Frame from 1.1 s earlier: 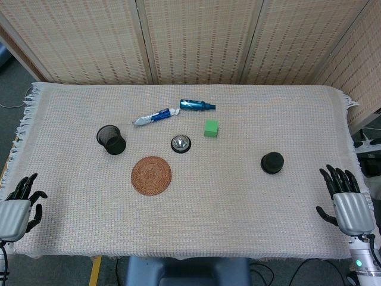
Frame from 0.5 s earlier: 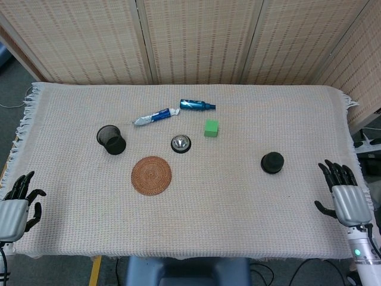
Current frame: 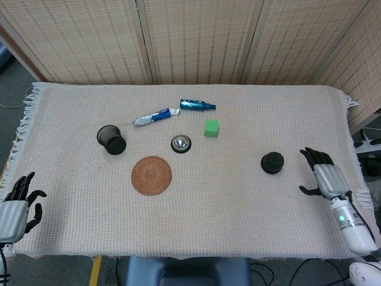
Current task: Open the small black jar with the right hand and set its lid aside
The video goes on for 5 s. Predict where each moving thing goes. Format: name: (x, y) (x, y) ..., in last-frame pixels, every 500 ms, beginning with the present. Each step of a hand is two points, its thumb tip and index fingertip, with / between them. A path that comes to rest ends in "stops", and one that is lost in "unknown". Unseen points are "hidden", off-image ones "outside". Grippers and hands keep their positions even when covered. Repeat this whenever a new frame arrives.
small black jar base: (271, 164) (271, 164) (271, 164) (271, 164) (271, 159) (271, 146) (292, 157) (296, 159) (278, 158) (274, 168) (270, 170)
black jar lid: (273, 162) (273, 162) (273, 162) (273, 162) (273, 157) (274, 146) (294, 157) (299, 159) (281, 158) (276, 167) (270, 169)
right robot hand: (299, 187)/(300, 150) (285, 179)/(286, 146) (274, 176)/(274, 146) (270, 175)/(269, 149) (269, 168)/(270, 145) (267, 159)/(273, 132) (289, 168)/(290, 145) (293, 170)/(294, 147) (274, 171)/(278, 144) (272, 179)/(272, 155) (268, 180)/(267, 157)

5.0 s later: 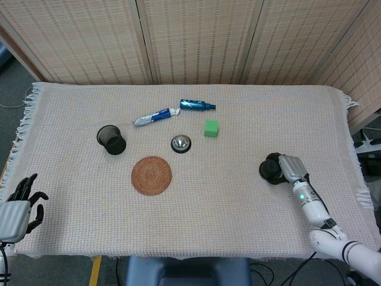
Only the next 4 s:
black jar lid: (270, 169) (271, 172) (271, 171) (271, 171) (271, 169) (278, 175) (287, 189) (292, 199) (292, 198)
right robot hand: (268, 180)/(267, 157) (270, 183)/(267, 160) (271, 184)/(267, 153) (273, 182)/(269, 150) (273, 180)/(270, 153) (278, 185)/(276, 163) (287, 198)/(284, 177) (295, 208)/(290, 180) (298, 206)/(293, 170)

